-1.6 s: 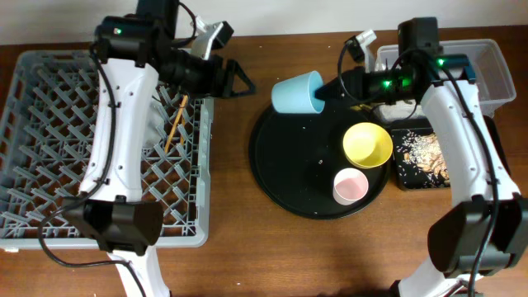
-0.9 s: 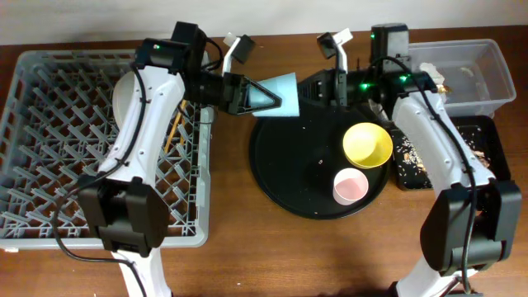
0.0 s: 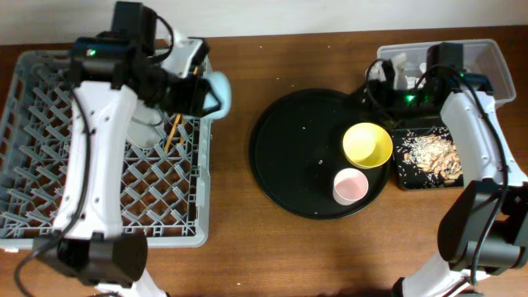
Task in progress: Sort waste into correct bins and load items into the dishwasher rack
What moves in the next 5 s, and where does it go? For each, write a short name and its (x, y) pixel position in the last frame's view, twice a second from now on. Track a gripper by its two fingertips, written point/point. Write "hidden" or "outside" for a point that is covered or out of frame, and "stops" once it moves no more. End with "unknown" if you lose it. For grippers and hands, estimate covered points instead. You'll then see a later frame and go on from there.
light blue cup: (212, 95) (199, 121) (187, 147) (177, 168) (177, 168) (177, 168) (177, 168) (177, 168) (177, 168) hidden hidden
pink cup: (351, 186) (351, 186) (351, 186) (351, 186) (351, 184) (329, 143) (296, 116) (265, 115) (235, 114) (197, 153) (173, 194)
robot's left gripper: (201, 104)/(220, 106) (160, 169)/(183, 168) (154, 168)/(191, 166) (197, 127)/(234, 132) (213, 118)/(249, 123) (250, 119)/(278, 122) (279, 113)/(286, 120) (284, 113)/(289, 121) (264, 107)/(271, 112) (150, 160)/(176, 158) (158, 189)/(182, 187)
robot's right gripper: (343, 102)/(358, 113) (350, 117)/(372, 127) (350, 119)/(372, 128) (377, 147)/(403, 154) (362, 185)/(369, 187) (337, 135)/(337, 135) (316, 101)/(316, 101) (293, 108)/(293, 108) (314, 100)/(318, 101) (336, 128)/(360, 137) (339, 132)/(365, 141)

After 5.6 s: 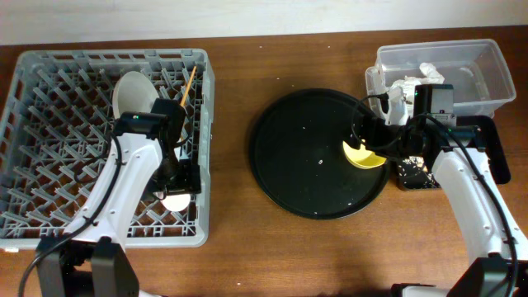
pink cup: (177, 197) (180, 198) (182, 198) (182, 198) (182, 198) (182, 198) (182, 198) (182, 198) (182, 198) (183, 198) (187, 197)
yellow bowl: (367, 145) (367, 145) (367, 145) (367, 145) (367, 145) (367, 153) (231, 161) (74, 164) (95, 158) (115, 159) (124, 160)
robot's left gripper: (152, 200)/(190, 196) (146, 175)/(190, 168) (180, 153)/(213, 153) (302, 123)/(329, 137) (334, 128)/(356, 139) (346, 147)/(346, 147) (183, 114)/(183, 114) (58, 168)/(58, 168) (83, 152)/(83, 152) (102, 155)/(102, 155) (126, 151)/(158, 157)
robot's right gripper: (339, 133)/(365, 142) (339, 134)/(365, 143) (340, 137)/(366, 144) (421, 117)/(452, 136) (419, 126)/(451, 143) stops

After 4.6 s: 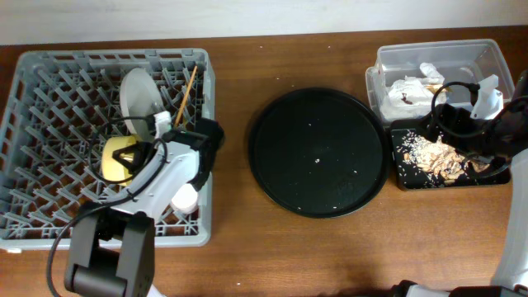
robot's left gripper: (115, 154)/(116, 155) (128, 149)/(161, 155) (163, 88)/(213, 86) (200, 86)/(251, 89) (201, 87)/(252, 90) (201, 87)/(252, 90) (201, 87)/(252, 90) (193, 89)/(244, 94) (147, 140)/(194, 152) (148, 186)/(192, 194) (144, 185)/(189, 192)
robot's right gripper: (417, 125)/(450, 141) (417, 125)/(450, 141) (425, 116)/(461, 126) (435, 123)/(484, 128) (373, 154)/(420, 145) (363, 182)/(404, 177) stops

